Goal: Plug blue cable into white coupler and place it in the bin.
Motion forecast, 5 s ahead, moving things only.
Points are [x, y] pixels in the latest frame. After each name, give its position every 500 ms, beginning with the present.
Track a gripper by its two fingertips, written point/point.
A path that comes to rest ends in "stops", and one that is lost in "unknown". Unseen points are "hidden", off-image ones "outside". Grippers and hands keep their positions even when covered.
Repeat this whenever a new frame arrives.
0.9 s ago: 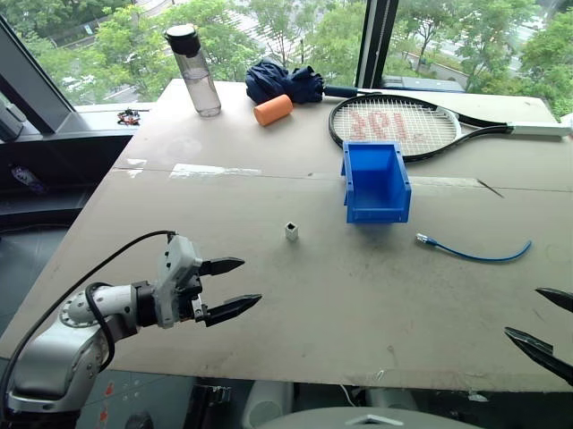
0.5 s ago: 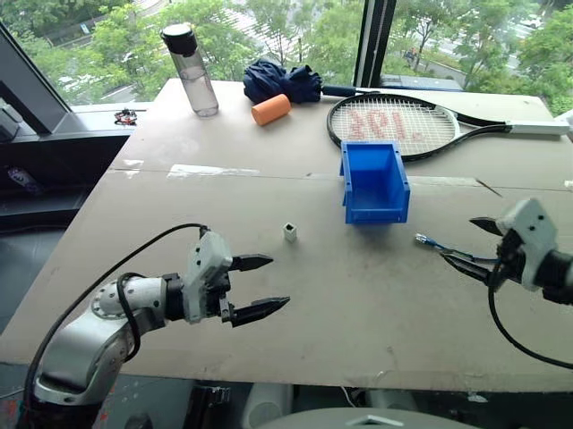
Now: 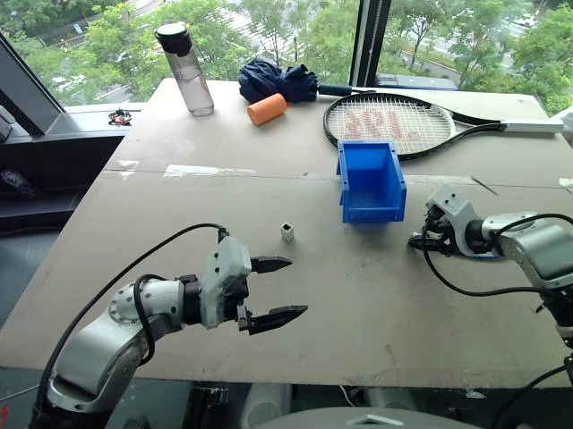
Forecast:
blue cable: [474, 256] [442, 261] [410, 267] [392, 266] [400, 244] [408, 221] [415, 214] [418, 209] [413, 216] [415, 217] [423, 210]
left gripper: [292, 262]/[308, 307] [306, 254]/[320, 296] [320, 245]/[331, 285] [334, 239]/[341, 273] [340, 240]/[345, 259] [347, 241]/[349, 246] [351, 239]/[352, 244] [350, 233]/[353, 245] [265, 211]/[283, 233] [290, 220]/[311, 238] [304, 237]/[312, 245]
right gripper: [412, 235]/[407, 242] [406, 248]/[397, 267] [401, 260]/[387, 291] [405, 274]/[384, 309] [386, 253]/[367, 278] [367, 231]/[350, 248] [358, 228]/[349, 237] [354, 229]/[349, 234] [351, 234]/[347, 239] [352, 237]/[347, 242] [358, 231]/[353, 236]

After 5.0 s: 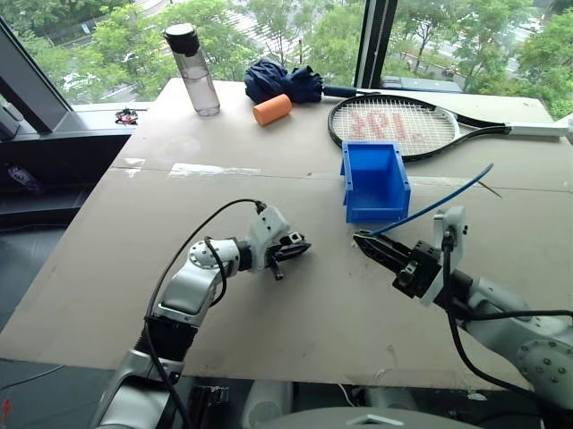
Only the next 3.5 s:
blue cable: [423, 210] [409, 196] [398, 201] [382, 202] [367, 201] [381, 205] [441, 124] [395, 141]
white coupler: [295, 240] [346, 266] [347, 266] [347, 265] [347, 265] [350, 267] [387, 188] [370, 184]
left gripper: [304, 237]/[312, 245] [356, 267]/[356, 281] [358, 267]/[360, 280] [358, 266]/[362, 279] [358, 265]/[361, 278] [347, 252]/[352, 285] [304, 227]/[326, 262] [297, 221]/[324, 253]
right gripper: [358, 231]/[353, 236] [360, 240]/[354, 248] [356, 249]/[350, 257] [351, 252]/[345, 260] [348, 253]/[344, 262] [353, 254]/[349, 261] [393, 169]/[388, 174] [425, 170]/[403, 188]

